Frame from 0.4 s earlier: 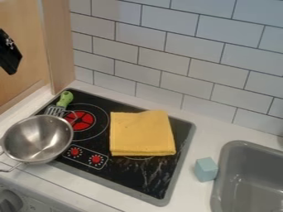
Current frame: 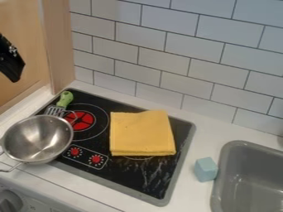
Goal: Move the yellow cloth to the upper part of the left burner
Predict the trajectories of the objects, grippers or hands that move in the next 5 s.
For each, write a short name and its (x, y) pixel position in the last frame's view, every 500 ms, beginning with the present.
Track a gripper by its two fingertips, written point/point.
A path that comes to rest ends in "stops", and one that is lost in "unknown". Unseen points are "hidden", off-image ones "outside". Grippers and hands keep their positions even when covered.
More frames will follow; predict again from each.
yellow cloth: (141, 134) (141, 134) (141, 134) (141, 134) (141, 134) (141, 134) (141, 134) (141, 134) (141, 134) (137, 131) (132, 129)
black robot gripper: (0, 71)/(15, 81) (34, 78)/(55, 87) (69, 86)/(95, 92) (103, 96)/(132, 103) (133, 112)/(160, 121) (137, 123)/(164, 134) (138, 124)/(164, 138) (136, 125)/(161, 140) (134, 127)/(159, 141) (129, 124)/(154, 139) (124, 122)/(149, 136)

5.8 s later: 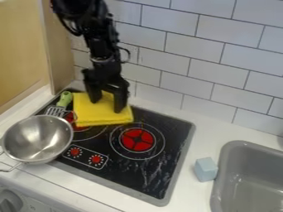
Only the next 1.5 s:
yellow cloth: (102, 109) (93, 106) (85, 105) (83, 107)
green-handled spatula: (59, 106) (55, 106) (49, 107) (45, 108)
black robot gripper: (95, 103)/(118, 112) (86, 100)/(109, 109) (78, 100)/(102, 108) (73, 88)/(98, 97)

